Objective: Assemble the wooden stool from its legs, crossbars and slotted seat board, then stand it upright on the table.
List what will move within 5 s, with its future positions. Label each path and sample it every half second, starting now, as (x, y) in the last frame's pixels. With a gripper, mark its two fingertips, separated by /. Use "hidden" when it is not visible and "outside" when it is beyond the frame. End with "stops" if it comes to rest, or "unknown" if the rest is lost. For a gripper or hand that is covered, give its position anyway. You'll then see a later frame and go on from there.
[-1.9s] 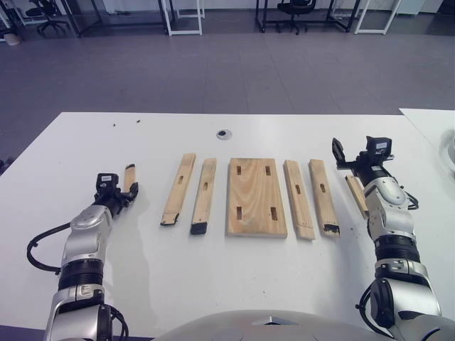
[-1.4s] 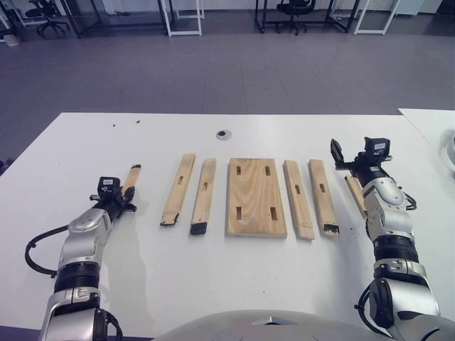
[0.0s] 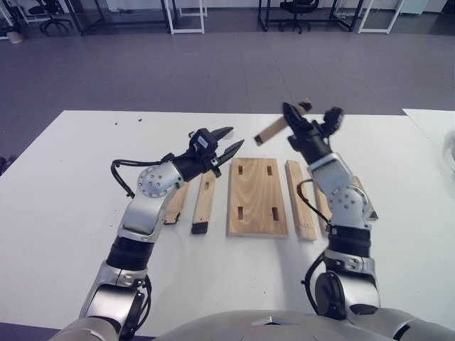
slotted wooden seat board: (255, 197) (255, 197) (255, 197) (255, 197) (255, 197) (255, 197) (255, 197) (255, 197) (255, 197) (250, 199) (243, 201)
short wooden crossbar with black tips: (283, 123) (314, 175) (319, 175) (313, 176) (307, 176) (287, 160) (264, 139) (263, 141) (223, 158) (218, 175) (229, 183)
plain wooden leg: (299, 199) (299, 199) (302, 199) (306, 201) (305, 200) (276, 179) (241, 152) (240, 151) (199, 168) (189, 184) (193, 181)
left gripper: (233, 128)/(244, 140) (179, 135)/(198, 141) (179, 137)/(198, 142) (183, 144)/(201, 150) (174, 139)/(192, 143) (196, 120)/(211, 119) (226, 99)/(238, 92) (226, 119)/(239, 117) (183, 145)/(193, 141) (171, 159)/(184, 158) (179, 157)/(197, 157)
right gripper: (283, 103)/(294, 106) (313, 158)/(322, 161) (318, 158)/(327, 161) (308, 161)/(318, 161) (291, 182)/(310, 178) (263, 174)/(285, 167) (232, 158)/(255, 148) (232, 156)/(255, 148) (245, 173)/(259, 156) (280, 213)/(291, 196) (267, 217)/(277, 199)

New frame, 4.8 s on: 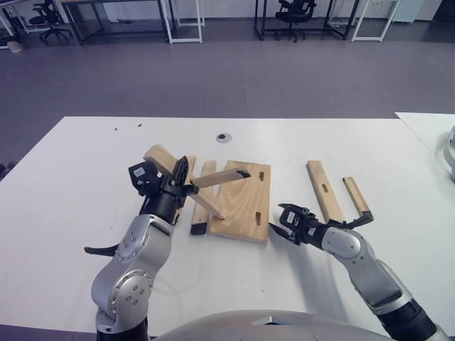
slotted wooden seat board: (242, 202) (244, 200) (256, 202) (259, 204) (259, 204) (259, 204) (259, 204) (259, 204) (259, 204) (258, 206) (253, 213)
short wooden crossbar with black tips: (220, 178) (241, 192) (264, 195) (272, 198) (272, 198) (272, 198) (272, 198) (272, 198) (272, 198) (274, 200) (277, 204)
plain wooden leg: (187, 183) (203, 179) (223, 187) (230, 192) (230, 192) (230, 192) (230, 192) (230, 192) (230, 192) (234, 197) (244, 211)
wooden leg with black tip: (204, 196) (202, 195) (199, 195) (199, 195) (199, 195) (216, 165) (243, 116) (264, 100) (296, 142) (331, 198) (320, 191)
left gripper: (169, 158)/(186, 156) (193, 157)/(213, 158) (224, 158)/(247, 158) (178, 155)/(203, 161) (185, 184)/(209, 194) (201, 170)/(221, 183) (221, 127)/(238, 142) (235, 112)/(249, 131) (219, 138)/(237, 160) (201, 174)/(226, 193) (220, 174)/(250, 186)
right gripper: (269, 223)/(278, 205) (264, 209)/(275, 192) (306, 167)/(326, 157) (322, 161)/(344, 154) (312, 163)/(334, 156) (294, 133)/(313, 130) (271, 83)/(286, 85) (275, 56)/(288, 61) (311, 101)/(323, 105) (338, 169)/(351, 171) (310, 172)/(325, 170)

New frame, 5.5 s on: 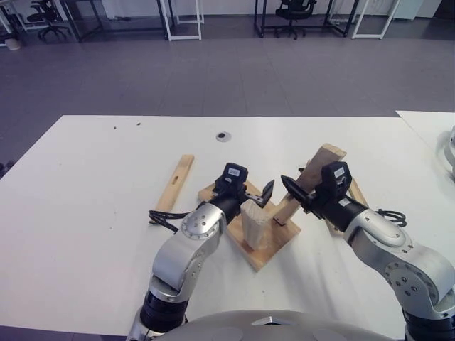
slotted wooden seat board: (249, 220) (255, 219) (256, 215) (251, 201) (254, 203) (252, 202) (249, 215) (245, 209) (242, 198) (244, 198) (248, 194)
short wooden crossbar with black tips: (280, 207) (289, 209) (283, 205) (254, 195) (257, 198) (255, 196) (238, 210) (218, 189) (207, 161) (222, 151) (240, 136)
plain wooden leg: (254, 224) (259, 226) (250, 217) (215, 184) (220, 187) (218, 185) (202, 188) (195, 185) (194, 179) (223, 157) (267, 127)
wooden leg with black tip: (309, 185) (319, 188) (315, 189) (298, 194) (299, 196) (297, 195) (278, 221) (239, 184) (211, 137) (214, 136) (213, 133)
left gripper: (240, 175)/(274, 180) (196, 188)/(220, 212) (202, 191)/(223, 214) (167, 156)/(197, 165) (171, 148)/(209, 147) (171, 151)/(205, 153) (175, 203)/(195, 227) (173, 185)/(190, 210) (177, 163)/(196, 183) (193, 176)/(210, 200) (196, 156)/(216, 178)
right gripper: (281, 175)/(299, 168) (309, 194)/(327, 182) (308, 222)/(317, 206) (314, 177)/(330, 162) (321, 136)/(340, 136) (316, 136)/(333, 134) (293, 168)/(306, 159) (291, 187)/(300, 174) (284, 186)/(292, 171) (268, 174)/(279, 160) (293, 178)/(306, 168)

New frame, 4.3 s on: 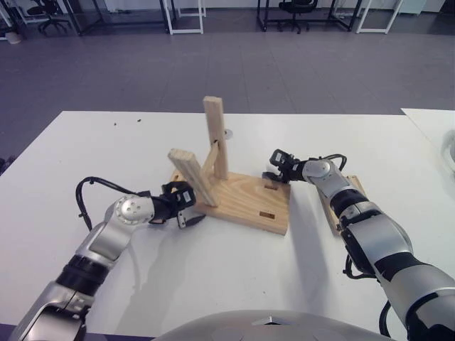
slotted wooden seat board: (242, 201) (247, 194) stops
short wooden crossbar with black tips: (210, 161) (240, 136) stops
plain wooden leg: (194, 177) (266, 127) stops
wooden leg with black-edged tip: (172, 188) (172, 188) (172, 188) (172, 188) (172, 188) (172, 188) (172, 188) (172, 188) (170, 189) (152, 190) (151, 190)
short wooden crossbar with one black tip: (360, 197) (360, 197) (356, 196) (353, 194) (314, 135) (261, 108) (253, 109) (144, 152) (152, 165) (146, 166) (144, 166)
left gripper: (191, 189)/(206, 215) (198, 156)/(217, 178) (194, 157)/(214, 177) (183, 150)/(206, 165) (196, 90)/(215, 88) (238, 79)/(251, 74) (244, 83)/(254, 79) (131, 137)/(136, 134) (141, 151)/(147, 148) (139, 151)/(147, 151) (141, 166)/(155, 168)
right gripper: (262, 175)/(271, 160) (279, 172)/(291, 161) (315, 186)/(328, 179) (345, 196)/(358, 194) (307, 143)/(323, 142) (257, 124)/(277, 119) (251, 127)/(272, 121) (287, 168)/(295, 163) (287, 175)/(296, 172) (286, 173)/(296, 170) (282, 169)/(291, 166)

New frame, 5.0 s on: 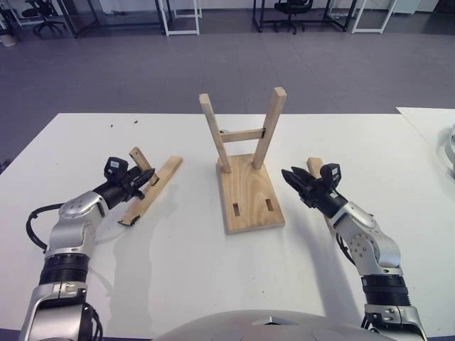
slotted wooden seat board: (248, 193) (248, 193) (248, 193) (248, 193) (248, 193) (248, 193) (248, 193) (248, 193) (258, 192) (265, 189) (265, 188)
short wooden crossbar with black tips: (242, 136) (242, 136) (242, 136) (242, 136) (242, 136) (242, 136) (242, 136) (242, 136) (252, 135) (258, 133) (257, 131)
plain wooden leg: (269, 128) (269, 128) (269, 128) (269, 128) (269, 128) (269, 128) (269, 128) (269, 128) (278, 128) (284, 125) (283, 124)
wooden leg with black tip: (215, 133) (215, 133) (215, 133) (215, 133) (215, 133) (215, 133) (215, 133) (215, 133) (227, 133) (232, 132) (231, 131)
wooden leg with black-edged tip: (151, 190) (143, 180) (149, 129) (202, 57) (222, 80) (240, 113) (282, 154) (314, 172) (316, 172) (315, 168) (316, 166)
wooden leg with frayed black tape: (329, 198) (329, 198) (329, 198) (329, 198) (329, 198) (329, 198) (329, 198) (329, 198) (329, 198) (329, 198) (320, 159)
short wooden crossbar with one black tip: (144, 166) (129, 160) (114, 114) (136, 61) (166, 90) (204, 112) (261, 143) (285, 163) (282, 174) (277, 177) (277, 175)
left gripper: (141, 166)/(155, 168) (130, 177)/(146, 179) (130, 152)/(151, 157) (169, 98)/(196, 111) (191, 114)/(213, 128) (203, 133)/(221, 152) (206, 155)/(225, 179) (186, 156)/(215, 177) (181, 151)/(213, 170) (176, 146)/(210, 164) (174, 114)/(206, 127)
right gripper: (282, 169)/(291, 166) (278, 167)/(288, 164) (264, 135)/(274, 131) (245, 49)/(254, 49) (243, 48)/(255, 50) (260, 78)/(272, 81) (303, 117)/(315, 120) (330, 138)/(341, 142) (321, 142)/(336, 145) (360, 74)/(382, 76) (368, 33)/(395, 29)

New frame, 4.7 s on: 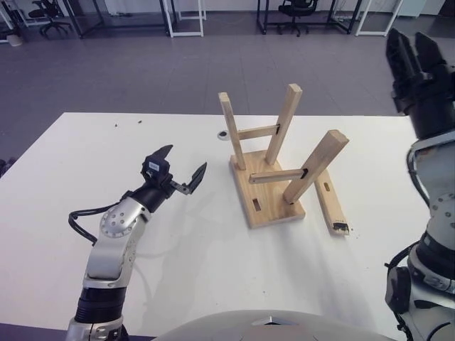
slotted wooden seat board: (265, 188) (265, 188) (265, 188) (265, 188) (264, 188) (256, 189) (248, 190) (242, 192) (240, 193) (245, 194) (250, 195)
plain wooden leg: (283, 124) (283, 124) (283, 124) (283, 124) (279, 124) (259, 125) (239, 126) (223, 127) (224, 128) (228, 128) (227, 131)
wooden leg with black tip: (231, 131) (231, 131) (231, 131) (231, 131) (234, 131) (249, 131) (264, 131) (276, 132) (276, 135) (279, 135) (282, 134)
wooden leg with black-edged tip: (316, 166) (316, 166) (316, 166) (316, 166) (313, 167) (299, 172) (285, 178) (272, 182) (269, 183) (280, 184) (291, 185)
wooden leg with frayed black tape: (329, 198) (313, 134) (297, 70) (280, 20) (255, 36) (231, 85) (206, 135) (189, 173) (197, 168) (206, 170) (213, 178)
short wooden crossbar with one black tip: (277, 175) (277, 175) (277, 175) (277, 175) (274, 176) (260, 178) (247, 180) (234, 181) (231, 180) (241, 181) (250, 186)
left gripper: (173, 145)/(207, 162) (175, 93)/(205, 104) (176, 41)/(204, 46) (181, 0)/(204, 0) (193, 10)/(208, 10) (186, 61)/(200, 60) (180, 111)/(193, 110) (177, 150)/(189, 148) (185, 143)/(202, 143) (192, 136)/(211, 138) (184, 98)/(207, 101)
right gripper: (392, 29)/(418, 32) (352, 36)/(379, 27) (313, 43)/(340, 21) (278, 51)/(304, 19) (263, 67)/(288, 34) (263, 104)/(290, 77) (264, 140)/(292, 121) (264, 168)/(292, 154) (257, 145)/(284, 130) (239, 78)/(278, 64) (294, 78)/(330, 72)

